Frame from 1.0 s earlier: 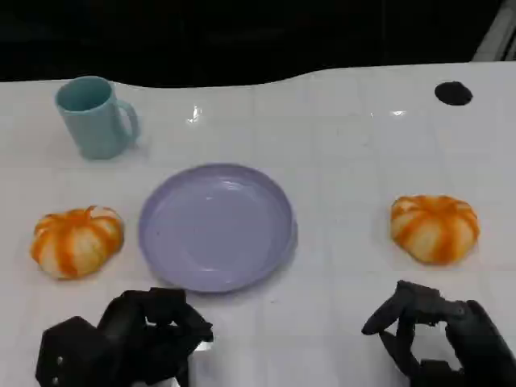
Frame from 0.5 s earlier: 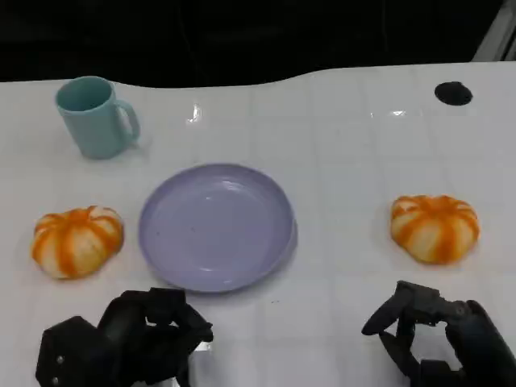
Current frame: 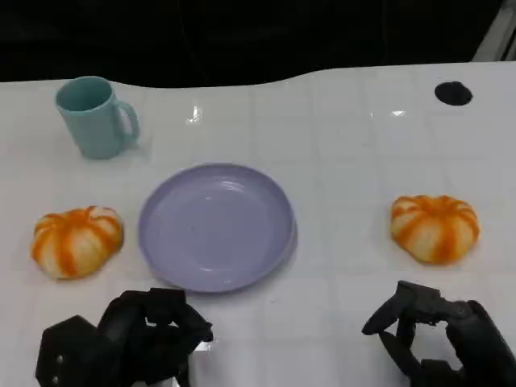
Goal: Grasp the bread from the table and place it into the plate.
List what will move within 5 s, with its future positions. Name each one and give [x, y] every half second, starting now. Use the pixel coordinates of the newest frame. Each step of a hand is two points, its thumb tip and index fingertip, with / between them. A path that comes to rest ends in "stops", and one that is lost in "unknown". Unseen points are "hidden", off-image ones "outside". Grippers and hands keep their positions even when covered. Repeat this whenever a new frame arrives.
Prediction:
orange-striped bread roll: [435, 228] [435, 228] [435, 228] [435, 228] [435, 228] [435, 228] [433, 231] [430, 228] [378, 219] [313, 210] [264, 207]
left robot hand: [185, 385]/[211, 339] [185, 385]/[211, 339] [185, 385]/[212, 339] [186, 385]/[214, 339] [186, 385]/[214, 342] [186, 385]/[214, 344] [186, 385]/[214, 344] [186, 385]/[214, 344] [188, 385]/[216, 345] [190, 385]/[219, 346] [193, 385]/[222, 347]
right robot hand: [380, 331]/[364, 331] [380, 315]/[357, 288] [398, 303]/[377, 242] [416, 291]/[397, 197] [420, 285]/[401, 199] [424, 279]/[405, 200] [420, 267]/[402, 216] [417, 264]/[404, 225] [369, 257]/[354, 219] [309, 248]/[292, 211] [263, 243]/[241, 204]

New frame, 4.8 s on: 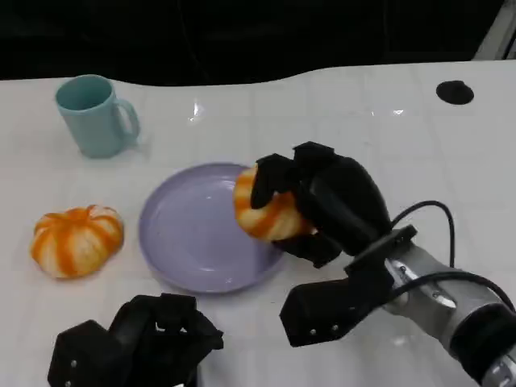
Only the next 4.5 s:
orange-striped bread roll: [274, 204] [248, 211] [232, 219] [231, 225] stops
right robot hand: [272, 242]/[254, 206] [250, 246]/[221, 201] [229, 247]/[195, 190] [227, 256]/[194, 184] [258, 280]/[227, 207] [306, 292]/[282, 252] [357, 303]/[339, 301] [384, 316]/[367, 316] [382, 325]/[367, 325] [379, 326]/[363, 326]

